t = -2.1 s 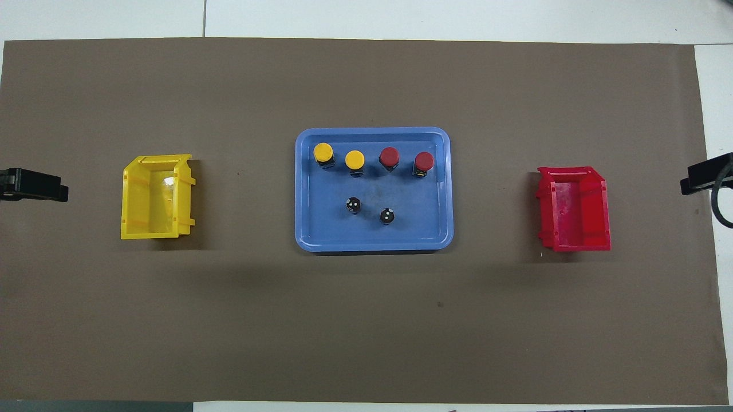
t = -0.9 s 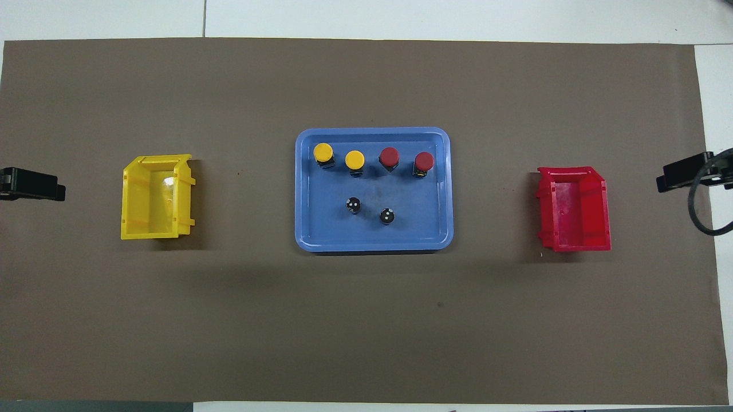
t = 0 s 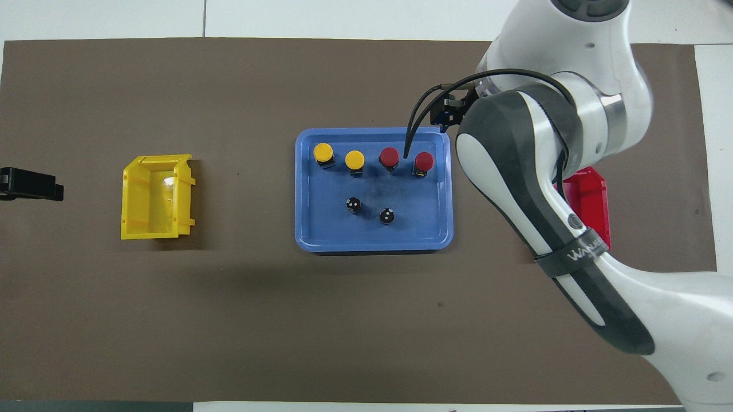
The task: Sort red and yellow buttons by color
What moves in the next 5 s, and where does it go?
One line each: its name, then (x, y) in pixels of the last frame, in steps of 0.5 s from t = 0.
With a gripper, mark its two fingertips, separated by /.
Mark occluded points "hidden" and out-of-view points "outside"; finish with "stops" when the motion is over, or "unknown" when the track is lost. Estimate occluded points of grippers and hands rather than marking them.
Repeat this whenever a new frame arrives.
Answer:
yellow button: (324, 154) (324, 154) (324, 154) (324, 154) (324, 154) (324, 154) (324, 154) (324, 154) (306, 159) (213, 169) (131, 189)
red button: (423, 164) (423, 164) hidden hidden hidden hidden (582, 199) (581, 213) (578, 216) hidden hidden
robot's left gripper: (54, 192)/outside (144, 178)/(85, 188) (232, 159)/(181, 172) (302, 149)/(258, 161) (335, 144)/(294, 155) (333, 142)/(299, 152) (330, 143)/(300, 152) (330, 147)/(305, 154) (319, 146)/(301, 151) (224, 156)/(201, 160) (130, 180)/(107, 181)
robot's right gripper: (497, 128)/(446, 127) (456, 146)/(413, 144) (442, 160)/(407, 159) (433, 163)/(412, 162) (450, 157)/(431, 158) (545, 161)/(523, 165) (599, 190)/(581, 195) (596, 207)/(579, 213) (592, 210)/(574, 216) (586, 219)/(568, 224) (585, 222)/(568, 228)

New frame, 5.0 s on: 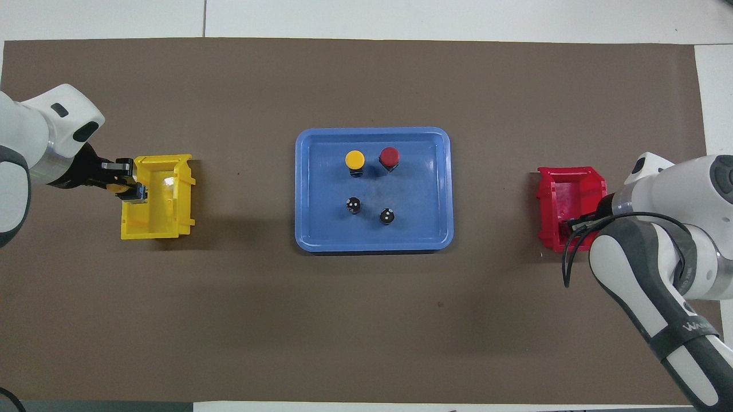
yellow button: (127, 190) (147, 206) (148, 211) (148, 213) (151, 214) (151, 213) (151, 213) (151, 213) hidden (151, 213) (151, 213)
red button: (389, 158) (389, 158) (389, 158) (389, 158) (389, 158) (389, 158) (389, 158) (389, 158) hidden (582, 172) (581, 180)
robot's left gripper: (129, 181)/(106, 182) (146, 198)/(125, 198) (146, 203)/(126, 203) (145, 206)/(125, 206) (154, 210)/(135, 210) (163, 208)/(126, 207) (170, 184)/(122, 185) (240, 163)/(193, 171) (310, 141)/(266, 150) (366, 154)/(325, 162) (361, 158)/(342, 163)
robot's right gripper: (585, 222)/(568, 228) (588, 222)/(567, 228) (592, 218)/(571, 225) (598, 199)/(575, 206) (503, 170)/(476, 172) (411, 145)/(386, 145) (408, 141)/(375, 141) (405, 156)/(378, 157) (419, 153)/(400, 155) (578, 154)/(557, 159) (588, 177)/(569, 182)

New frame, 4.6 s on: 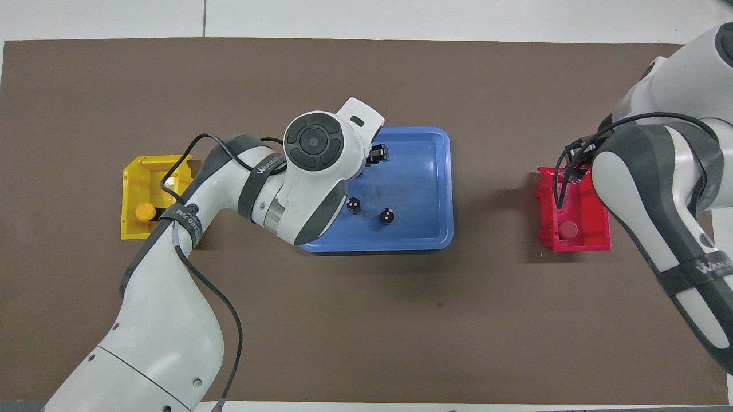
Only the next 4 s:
yellow button: hidden hidden (310, 150) (157, 168) (149, 176) (152, 184) stops
red button: (582, 172) (581, 183) (579, 193) (574, 192) stops
robot's left gripper: (370, 156)/(330, 165) (359, 157)/(342, 162) (310, 138)/(291, 144) (153, 157)/(131, 161) (146, 167)/(126, 170) (155, 180)/(137, 183) (160, 173)/(120, 179) (135, 160)/(85, 166) (95, 172)/(36, 177)
robot's right gripper: (593, 160)/(572, 164) (590, 181)/(571, 186) (593, 189)/(574, 194) (587, 187)/(569, 191) (585, 188)/(567, 192) (590, 185)/(563, 191) (610, 176)/(580, 184) (671, 165)/(616, 178) (709, 182)/(647, 195)

